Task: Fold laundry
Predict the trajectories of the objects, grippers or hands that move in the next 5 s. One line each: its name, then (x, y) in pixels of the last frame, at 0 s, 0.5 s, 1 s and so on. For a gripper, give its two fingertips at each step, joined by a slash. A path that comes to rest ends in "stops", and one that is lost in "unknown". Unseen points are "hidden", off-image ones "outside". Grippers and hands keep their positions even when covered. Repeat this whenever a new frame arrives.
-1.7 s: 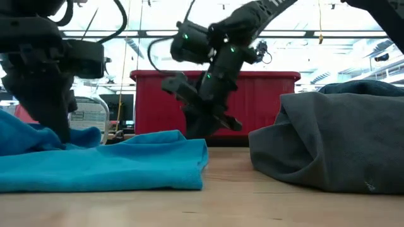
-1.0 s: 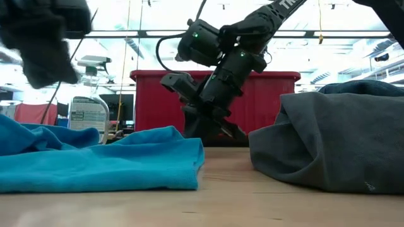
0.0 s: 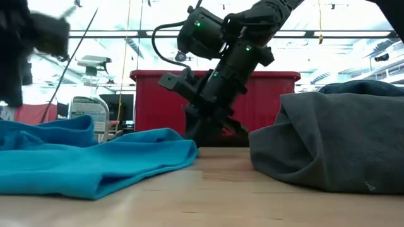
turquoise shirt: (79, 161) (94, 159) (108, 156) (120, 154) (120, 154) (120, 155) (122, 152) (121, 144) (119, 135) (126, 135) (141, 141)
robot's left gripper: (15, 108)/(15, 107) (43, 63)/(43, 63) (51, 126)/(51, 126) (41, 132)/(41, 132) (17, 86)/(3, 80) (28, 125)/outside (7, 161)/outside outside (54, 90)/(54, 90) (85, 120)/(87, 120) (102, 116)/(109, 115)
robot's right gripper: (185, 161)/(186, 161) (186, 146)/(186, 146) (167, 131)/(167, 131) (198, 148)/(199, 148) (184, 96)/(186, 100) (237, 142)/(223, 141) (225, 172)/(218, 171) (211, 52)/(211, 53) (188, 109)/(188, 109) (197, 136)/(200, 137) (186, 127)/(195, 132)

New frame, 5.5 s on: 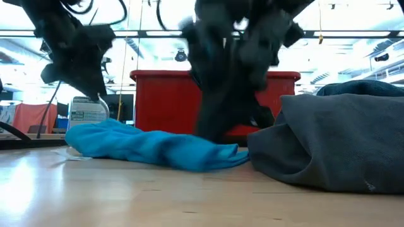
turquoise shirt: (155, 147) (155, 148) (155, 148) (157, 149) (160, 149) (163, 149) (166, 148) (148, 149) (157, 143) (169, 82) (142, 102)
robot's left gripper: (99, 100)/(106, 96) (85, 87)/(92, 77) (47, 124)/(57, 116) (88, 138)/(93, 138) (93, 118)/(103, 113) (93, 146)/(115, 132) (119, 140)/(132, 128) (117, 145)/(129, 134) (141, 119)/(142, 118) (161, 34)/(162, 33) (125, 52)/(126, 51)
robot's right gripper: (198, 136)/(206, 144) (168, 117)/(175, 123) (197, 149)/(201, 151) (156, 78)/(160, 85) (167, 102)/(174, 109) (165, 123)/(179, 134) (157, 138)/(170, 152) (158, 140)/(169, 152) (160, 137)/(161, 138) (170, 58)/(171, 59) (165, 83)/(166, 84)

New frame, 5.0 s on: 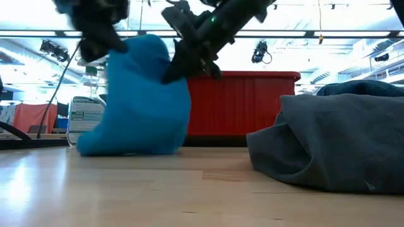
turquoise shirt: (142, 102) (134, 129) (138, 133) (142, 138) (146, 143) (155, 140) (220, 71) (317, 26) (365, 63) (361, 75) (360, 76)
robot's left gripper: (125, 52)/(126, 51) (111, 92)/(111, 91) (135, 120)/(140, 112) (100, 105)/(109, 80) (97, 152)/(115, 126) (109, 145)/(112, 136) (161, 76)/(161, 74) (282, 9)/(283, 7) (330, 54)/(331, 52) (304, 71)/(316, 52) (322, 24)/outside
robot's right gripper: (165, 83)/(166, 84) (169, 132)/(170, 133) (182, 116)/(198, 125) (192, 126)/(226, 142) (170, 141)/(214, 162) (161, 151)/(172, 157) (200, 96)/(202, 98) (332, 16)/(333, 18) outside outside (403, 34)/outside

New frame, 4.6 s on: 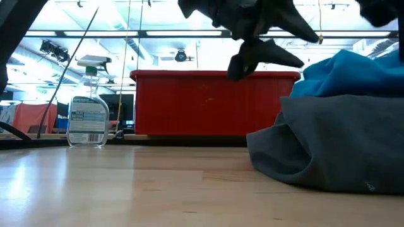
turquoise shirt: (360, 77) (360, 76) (363, 83) (360, 82) (366, 90) (385, 95) (382, 96) stops
folded gray shirt: (340, 144) (340, 144) (340, 144) (340, 144) (344, 143) (362, 143) stops
red plastic bin: (215, 103) (215, 103) (215, 103) (215, 103) (215, 103) (215, 103) (215, 103) (215, 105) (216, 109) stops
robot's left gripper: (302, 61)/(315, 38) (331, 28)/outside (334, 87)/(347, 66) (286, 47)/(289, 26) outside (232, 26)/(236, 13) (201, 44)/(207, 37) (201, 84)/(205, 78) (200, 94)/(204, 88) (201, 94)/(205, 89) (204, 90)/(207, 85)
robot's right gripper: outside (401, 27)/outside (382, 47)/(386, 62) (378, 73)/(381, 83) (381, 136)/(386, 140) outside (320, 30)/(324, 45) (242, 38)/(249, 49) (221, 92)/(229, 96) (235, 129)/(242, 130) (239, 114)/(239, 114)

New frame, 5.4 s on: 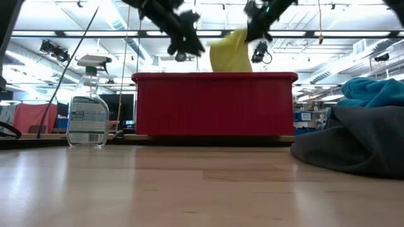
yellow shirt: (231, 76) (236, 61) (241, 47) (217, 26) (210, 44) (207, 76) (174, 88) (133, 90) (123, 95) (124, 99) (125, 100)
robot's left gripper: (202, 56)/(206, 52) outside outside outside outside outside outside outside outside outside outside
robot's right gripper: (239, 44)/(239, 45) outside outside outside outside outside outside outside (231, 82)/(233, 83) (227, 85)/(228, 85) (200, 62)/(202, 67)

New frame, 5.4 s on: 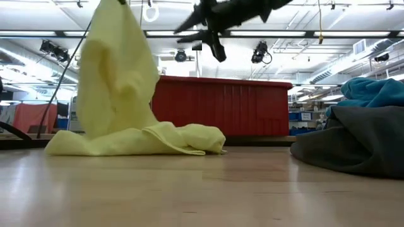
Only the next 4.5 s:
yellow shirt: (125, 101) (116, 96) (112, 91) (126, 98) (146, 117) (153, 98) (151, 96) (142, 93) (85, 90) (85, 93)
robot's left gripper: (125, 5)/(125, 4) outside outside outside outside outside outside outside outside outside
robot's right gripper: (174, 34)/(177, 41) outside/(165, 2) (147, 12)/(166, 40) (171, 24)/(171, 24) outside outside outside outside outside/(153, 4) (96, 51)/(113, 81)

